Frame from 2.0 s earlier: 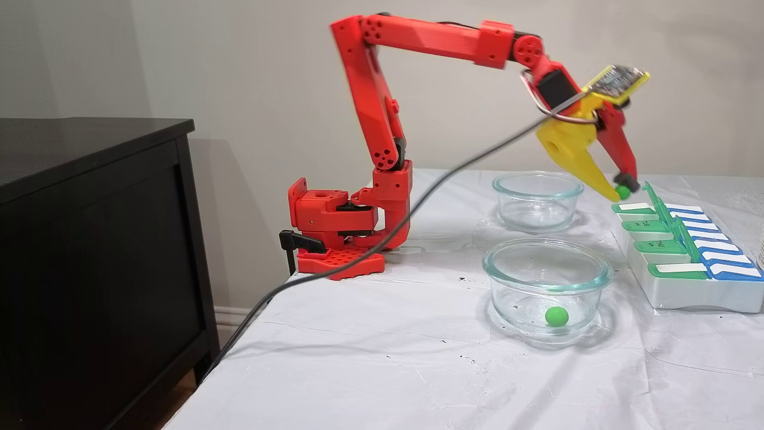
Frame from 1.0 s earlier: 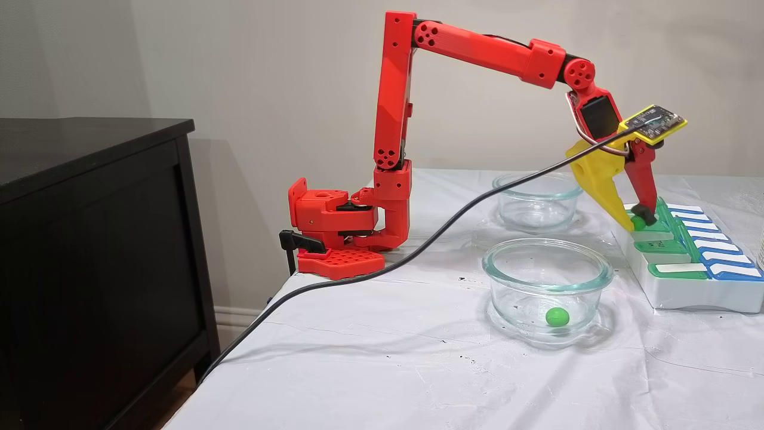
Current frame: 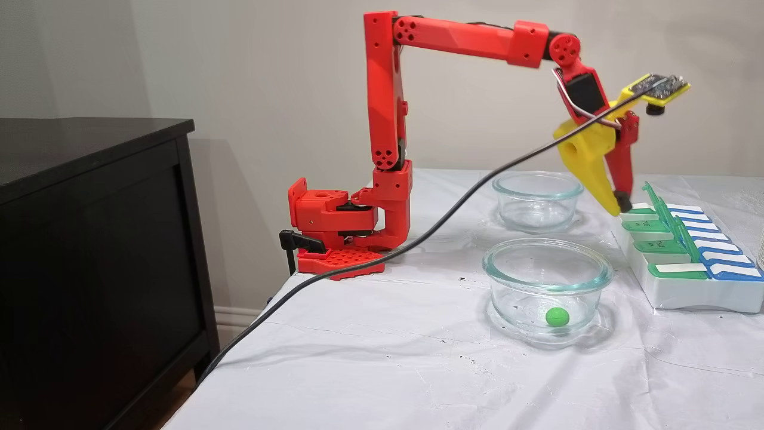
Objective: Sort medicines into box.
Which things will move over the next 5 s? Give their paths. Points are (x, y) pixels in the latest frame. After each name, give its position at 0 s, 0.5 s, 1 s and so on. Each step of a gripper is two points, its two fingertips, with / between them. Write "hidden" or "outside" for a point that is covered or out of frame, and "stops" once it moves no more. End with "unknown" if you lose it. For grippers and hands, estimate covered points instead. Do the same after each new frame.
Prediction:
green ball: (557, 317) (557, 317) (558, 316) (561, 316) (564, 316) (566, 315) (567, 315) (555, 305) (549, 290) (591, 267) (634, 243)
yellow and red gripper: (617, 215)/(627, 210) (571, 245)/(588, 238) (536, 273)/(559, 264) (541, 292)/(565, 282) (547, 311)/(572, 300) (553, 323)/(577, 311) (559, 325)/(581, 312) (546, 317)/(566, 300) (541, 303)/(559, 283) (584, 278)/(604, 261) (627, 254)/(648, 239)

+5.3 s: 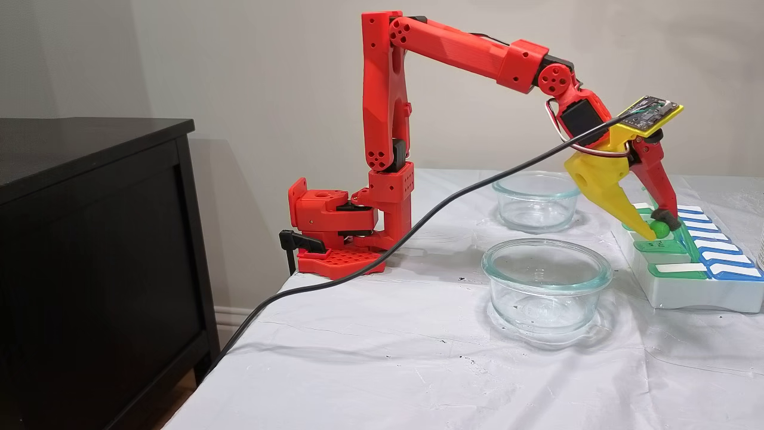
green ball: (659, 229) (660, 227) (660, 225) (639, 234) (651, 250) (660, 252) hidden hidden hidden hidden hidden
yellow and red gripper: (653, 239)/(674, 226) (654, 237)/(675, 223) (655, 234)/(676, 221) (632, 244)/(652, 232) (643, 259)/(665, 248) (654, 261)/(675, 250) (649, 258)/(667, 249) (643, 229)/(655, 222) (659, 160)/(668, 152) (664, 161)/(673, 155) (659, 184)/(668, 179)

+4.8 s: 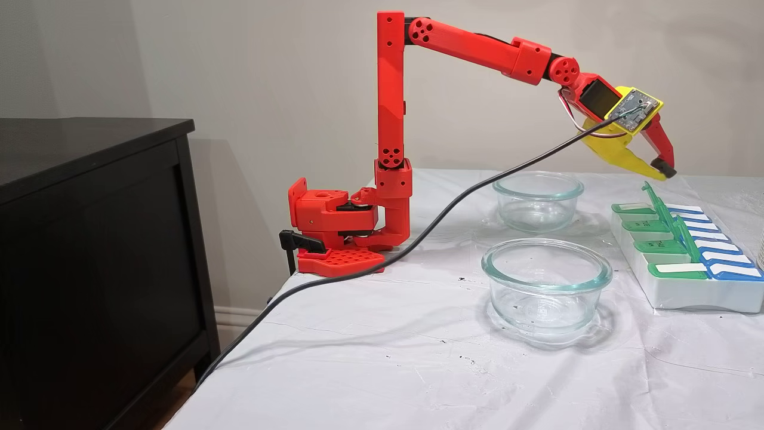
green pill box lid: (653, 199) (647, 204) (642, 209) (636, 214) stops
yellow and red gripper: (663, 179)/(672, 174) (653, 191)/(662, 186) (643, 202)/(652, 197) (633, 214)/(642, 209) (640, 212)/(648, 207) (638, 211)/(648, 207) (635, 212)/(644, 208) (631, 213)/(640, 209) (630, 212)/(640, 208) (640, 204)/(650, 199) (651, 196)/(661, 190)

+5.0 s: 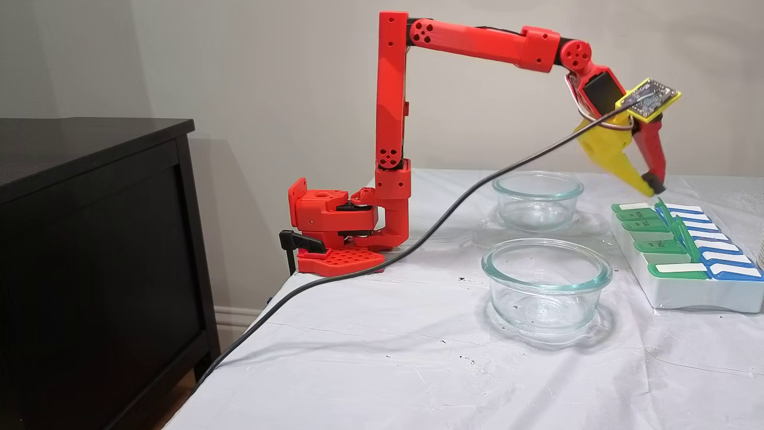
green pill box lid: (666, 216) (665, 217) (659, 220) (651, 225) (651, 231) stops
yellow and red gripper: (651, 196)/(661, 190) (661, 203)/(671, 197) (654, 211)/(664, 206) (634, 221)/(644, 216) (630, 233)/(640, 228) (627, 233)/(637, 228) (625, 214)/(636, 209) (683, 196)/(694, 189) (700, 203)/(711, 195) (685, 224)/(696, 216) (671, 237)/(683, 229)

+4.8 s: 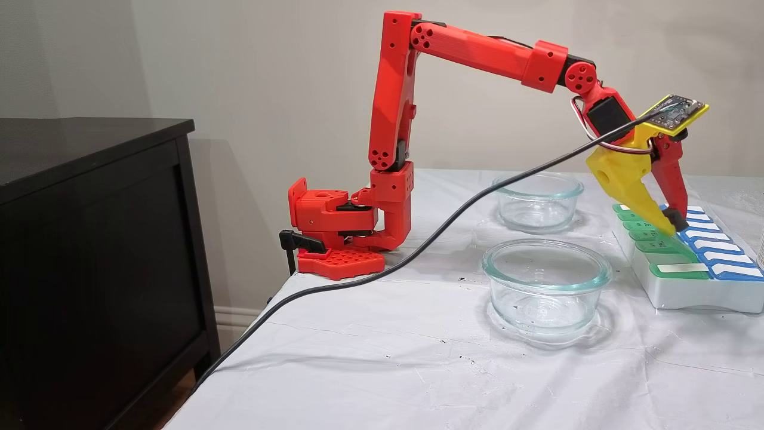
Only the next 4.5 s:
green pill box lid: (679, 244) (668, 248) (668, 254) stops
yellow and red gripper: (673, 235)/(685, 227) (668, 239)/(680, 233) (672, 251)/(683, 245) (627, 246)/(638, 240) (551, 230)/(561, 224) (497, 226)/(505, 220) (476, 243)/(483, 237) (463, 253)/(469, 247) stops

